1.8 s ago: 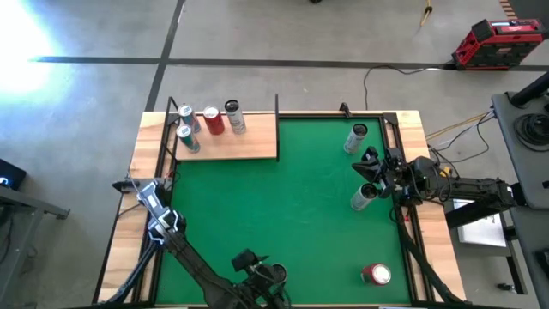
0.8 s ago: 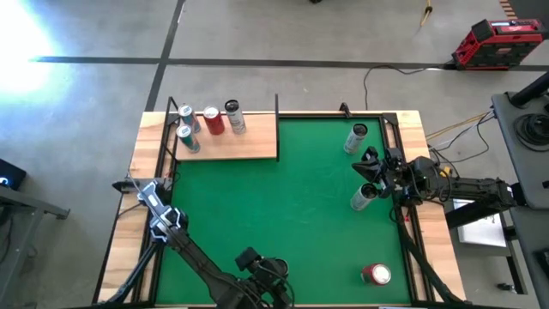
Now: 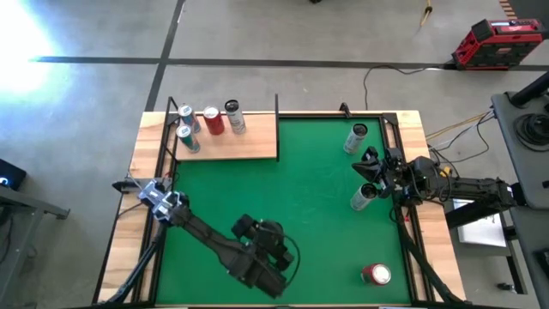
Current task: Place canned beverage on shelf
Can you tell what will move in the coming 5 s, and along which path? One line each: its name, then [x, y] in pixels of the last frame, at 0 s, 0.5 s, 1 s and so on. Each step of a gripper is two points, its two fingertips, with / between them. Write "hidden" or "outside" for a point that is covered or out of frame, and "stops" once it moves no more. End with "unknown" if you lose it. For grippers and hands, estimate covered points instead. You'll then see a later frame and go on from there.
robot's left gripper: [270, 222]/[282, 233] [271, 194]/[284, 201] [273, 169]/[287, 170] [269, 164]/[283, 162] [265, 161]/[279, 159] [264, 161]/[281, 162] [263, 164]/[285, 172] [268, 160]/[283, 177] [264, 153]/[275, 173] [261, 154]/[268, 174] [268, 154]/[274, 174]

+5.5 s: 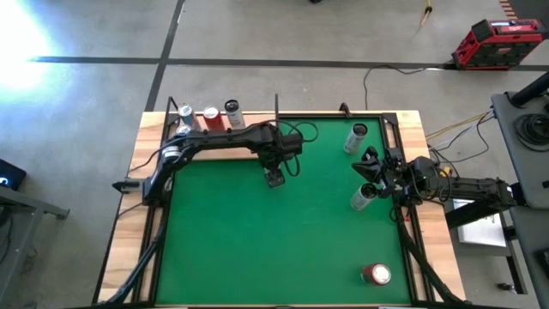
robot's left gripper: [269, 163]/[273, 176] [265, 162]/[275, 170] [258, 167]/[273, 167] [257, 170]/[271, 170] [256, 168]/[274, 171] [250, 159]/[272, 164] [208, 148]/[231, 155] [206, 156]/[218, 169] [220, 163]/[227, 183] stops

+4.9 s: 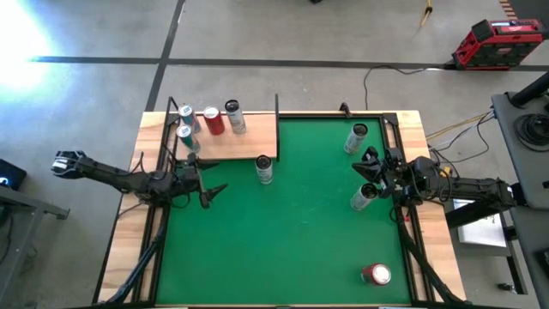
robot's left gripper: [222, 164]/[228, 184] [221, 164]/[227, 184] [213, 158]/[218, 177] [209, 154]/[214, 174] [211, 156]/[216, 175] [214, 158]/[219, 177] [214, 158]/[220, 178] [206, 153]/[211, 172] stops
robot's right gripper: [354, 165]/[354, 165] [354, 165]/[354, 165] [353, 165]/[353, 165] [354, 165]/[354, 165] [354, 165]/[354, 165] [355, 165]/[355, 165] [352, 167]/[352, 167] [351, 168]/[351, 168] [354, 150]/[354, 150] [365, 139]/[365, 139] [355, 157]/[355, 157]

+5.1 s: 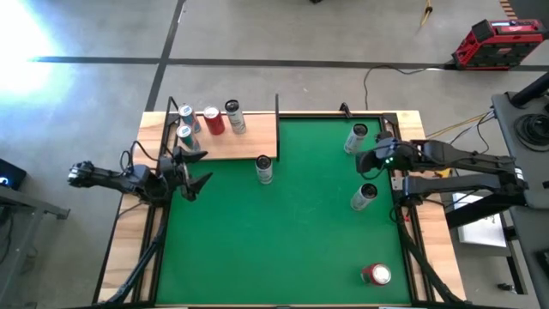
robot's right gripper: [356, 157]/[356, 157] [356, 155]/[356, 155] [357, 155]/[357, 155] [354, 156]/[358, 156] [352, 155]/[362, 159] [360, 151]/[374, 156] [361, 139]/[374, 145] [350, 131]/[364, 137] [348, 125]/[366, 135] [345, 127]/[362, 136] [344, 129]/[357, 134]

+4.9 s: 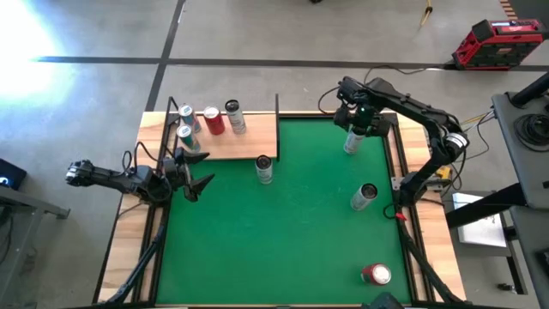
silver can with black top: [355, 138] [344, 141] [329, 154] [329, 157] [330, 159] [328, 157] [326, 156] stops
robot's right gripper: [344, 129]/[359, 134] [341, 131]/[352, 133] [326, 149]/[332, 141] [328, 157]/[326, 144] [331, 158]/[327, 145] [329, 158]/[328, 144] [323, 152]/[331, 140] [322, 159]/[332, 149] [322, 158]/[338, 160] [315, 151]/[329, 161] [320, 140]/[330, 154]

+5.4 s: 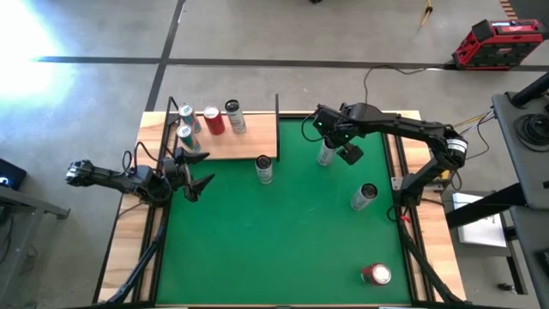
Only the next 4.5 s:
silver can with black top: [328, 151] [328, 151] [324, 155] [321, 160] [317, 160] [330, 166] stops
robot's right gripper: [321, 137]/[331, 151] [320, 138]/[330, 151] [321, 139]/[330, 150] [314, 148]/[325, 146] [316, 162]/[318, 150] [330, 168]/[324, 156] [328, 170]/[322, 158] [327, 171]/[320, 155] [326, 171]/[326, 153] [322, 167]/[334, 155]

